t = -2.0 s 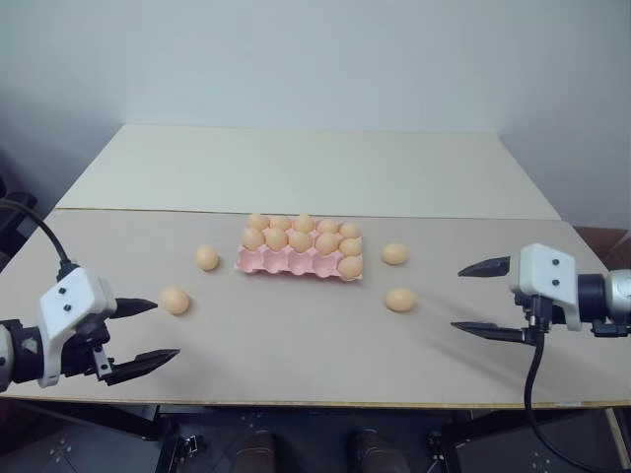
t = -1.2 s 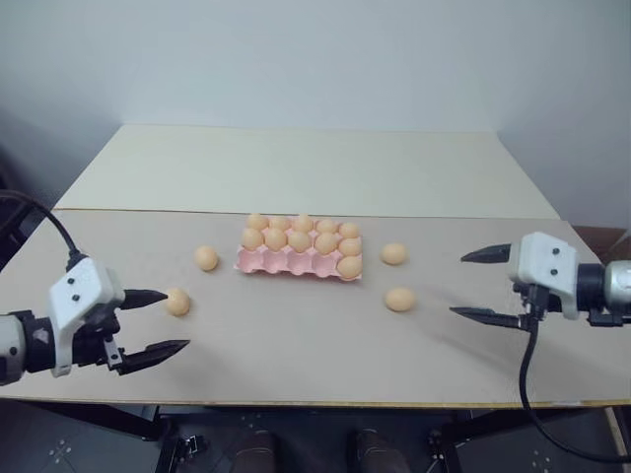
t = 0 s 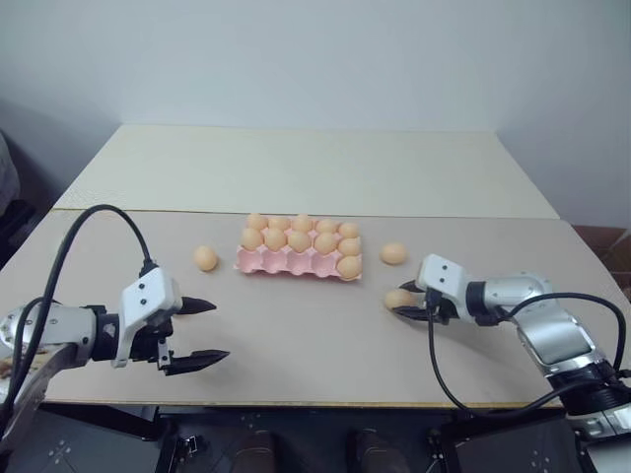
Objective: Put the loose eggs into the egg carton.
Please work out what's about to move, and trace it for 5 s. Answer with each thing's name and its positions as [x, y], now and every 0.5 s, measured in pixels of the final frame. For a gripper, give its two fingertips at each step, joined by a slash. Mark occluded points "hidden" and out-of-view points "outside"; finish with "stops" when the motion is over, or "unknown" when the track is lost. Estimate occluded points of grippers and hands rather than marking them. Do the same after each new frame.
light brown egg: [399, 300] [385, 270] [367, 263] [325, 250] [319, 264] stops
light brown egg: [394, 254] [394, 254] [389, 253] hidden hidden hidden [386, 252] [387, 249] [384, 240] [380, 231] [342, 226]
left gripper: [217, 306]/[231, 353] [204, 305]/[219, 350] [199, 308]/[216, 353] [196, 310]/[213, 356] [194, 310]/[212, 355] [199, 306]/[216, 351] [204, 302]/[220, 347] [206, 300]/[222, 344] [205, 301]/[221, 345] [203, 302]/[219, 346] [194, 308]/[212, 351]
right gripper: [398, 287]/[390, 309] [385, 256]/[377, 281] [366, 249]/[358, 274] [325, 233]/[317, 259] [328, 232]/[318, 269] [362, 231]/[347, 266] [396, 230]/[377, 263] [397, 228]/[378, 258] [390, 222]/[373, 249] [383, 216]/[368, 240] [339, 213]/[330, 237]

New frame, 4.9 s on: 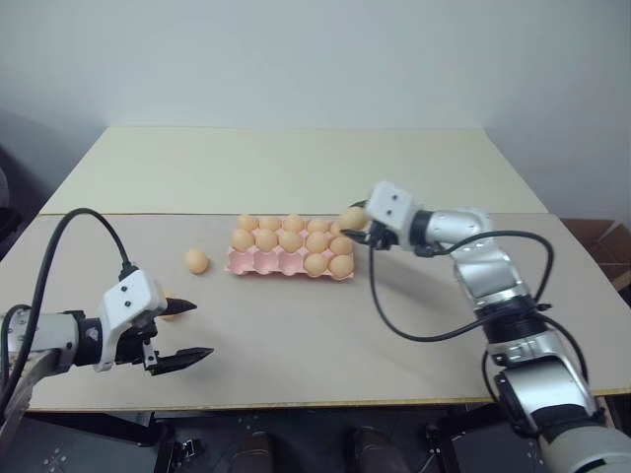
light brown egg: [353, 220] [296, 252] [292, 258] [290, 258] [292, 258] stops
light brown egg: [167, 306] [167, 304] [167, 304] [164, 304] [167, 303] [172, 299] [177, 293] [183, 287] [224, 265] [264, 244] [270, 261]
left gripper: [197, 306]/[214, 349] [183, 316]/[202, 359] [180, 312]/[200, 356] [168, 316]/[190, 356] [125, 314]/[162, 342] [131, 289]/[175, 304] [153, 282]/[191, 294] [174, 275]/[207, 284] [224, 252]/[248, 264] [273, 233]/[288, 246] [235, 239]/[264, 260]
right gripper: [350, 206]/[340, 231] [294, 239]/[287, 264] [294, 234]/[287, 274] [345, 234]/[336, 278] [374, 256]/[369, 304] [373, 253]/[365, 299] [375, 253]/[364, 299] [377, 253]/[363, 298] [383, 253]/[365, 297] stops

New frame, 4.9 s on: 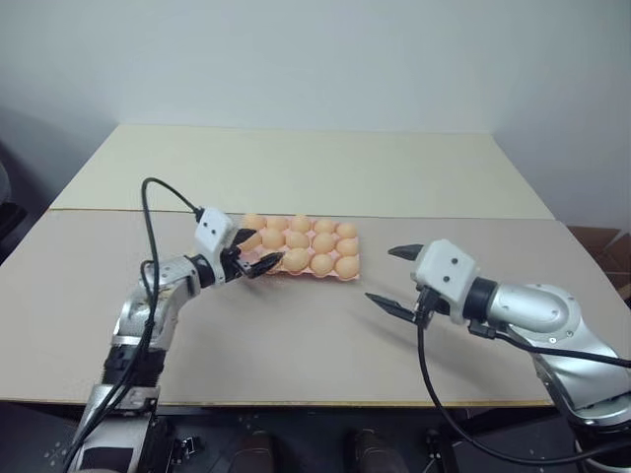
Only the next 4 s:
light brown egg: hidden [203, 258] [206, 257] [204, 256] [202, 259] [203, 250] [218, 245] [240, 252] [239, 258]
left gripper: [257, 231]/[284, 252] [148, 273]/[185, 293] [140, 267]/[181, 284] [179, 247]/[215, 259] [196, 246]/[228, 254] [205, 237]/[228, 244] [225, 232]/[242, 240] [234, 235]/[256, 250] [199, 249]/[230, 272]
right gripper: [387, 251]/[364, 293] [381, 255]/[361, 298] [376, 256]/[358, 298] [378, 256]/[359, 299] [383, 256]/[363, 299] [385, 255]/[364, 296] stops

